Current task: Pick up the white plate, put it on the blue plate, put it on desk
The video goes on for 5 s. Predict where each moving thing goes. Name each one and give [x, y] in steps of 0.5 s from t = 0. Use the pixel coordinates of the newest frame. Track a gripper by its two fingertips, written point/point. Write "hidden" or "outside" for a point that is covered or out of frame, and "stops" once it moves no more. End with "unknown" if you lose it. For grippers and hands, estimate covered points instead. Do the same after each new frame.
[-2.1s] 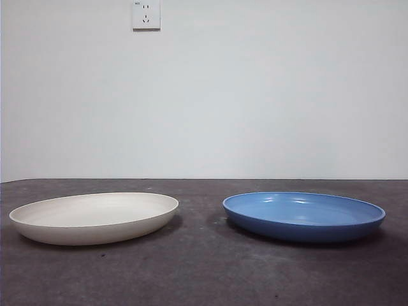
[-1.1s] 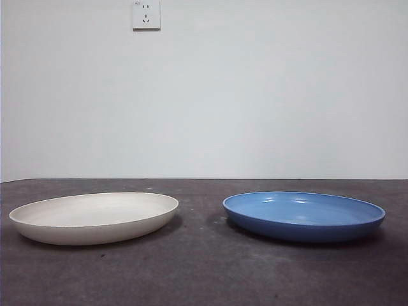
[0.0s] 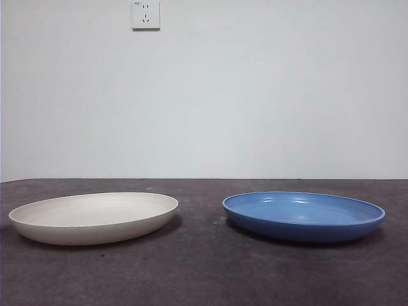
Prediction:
white plate: [94, 218] [94, 218] [94, 218] [94, 218] [94, 218] [94, 218] [94, 218] [94, 218] [94, 218] [95, 218] [97, 208]
left gripper: outside outside outside outside [0, 54]/[18, 32] [0, 111]/[43, 91] [11, 171]/[61, 156] [16, 203]/[66, 189] [16, 215]/[58, 207] [26, 215]/[43, 213] [33, 195]/[39, 197]

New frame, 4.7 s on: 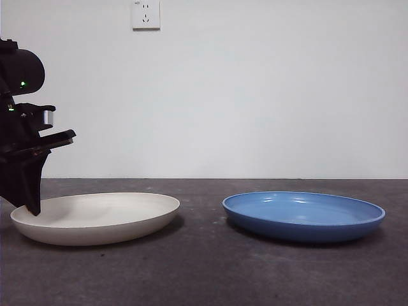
white plate: [95, 219] [99, 200] [162, 142] [226, 121] [279, 163] [297, 201] [300, 205] stops
left gripper: [32, 214]/[37, 215] [36, 183]/[41, 185] [97, 137]/[102, 137] [159, 121]/[164, 121] [208, 158]/[213, 157] [222, 190]/[227, 190] [222, 182]/[243, 177] [196, 94]/[221, 82] outside [80, 42]/[98, 0] [83, 40]/[101, 0]

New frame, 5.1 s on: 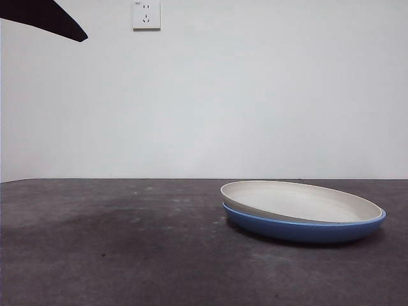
white plate: [302, 207] [302, 207] [302, 207] [302, 207] [302, 207] [299, 200] [291, 177] [270, 153] [225, 167] [191, 191] [193, 202]
blue plate: [304, 217] [304, 217] [304, 217] [304, 217] [304, 217] [302, 211] [295, 188] [273, 164] [228, 178] [195, 202] [195, 212]
right gripper: outside [367, 119]/[407, 135] [347, 175]/[393, 191] [347, 202]/[383, 213] [358, 214]/[375, 217] [358, 203]/[370, 204] [351, 173]/[362, 173] [331, 151]/[341, 150] [288, 164]/[298, 163] [255, 187]/[265, 186] [255, 192]/[269, 193]

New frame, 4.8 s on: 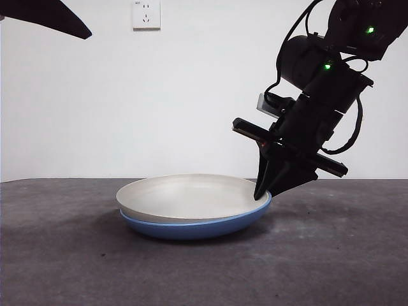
left gripper: [89, 36]/[105, 0] [89, 36]/[105, 0] [89, 36]/[105, 0] [88, 36]/[105, 0] [88, 37]/[105, 0] [89, 35]/[104, 1] [92, 27]/[102, 6] [95, 20]/[99, 14] [94, 18]/[99, 12] [94, 15]/[98, 8] outside
right gripper: [256, 200]/[266, 198] [253, 178]/[273, 183] [255, 145]/[284, 156] [283, 71]/[313, 88] [316, 16]/[345, 49] [322, 6]/[348, 39] [327, 13]/[342, 32] [327, 18]/[332, 23] stops

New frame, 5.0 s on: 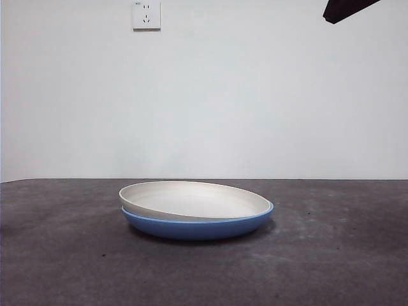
right gripper: [324, 17]/[330, 22] [324, 17]/[330, 22] [324, 17]/[330, 22] [324, 17]/[330, 22] [324, 17]/[330, 22] [324, 17]/[330, 22] [324, 17]/[330, 22] [330, 13]/[335, 18] [351, 0]/[356, 1] outside outside

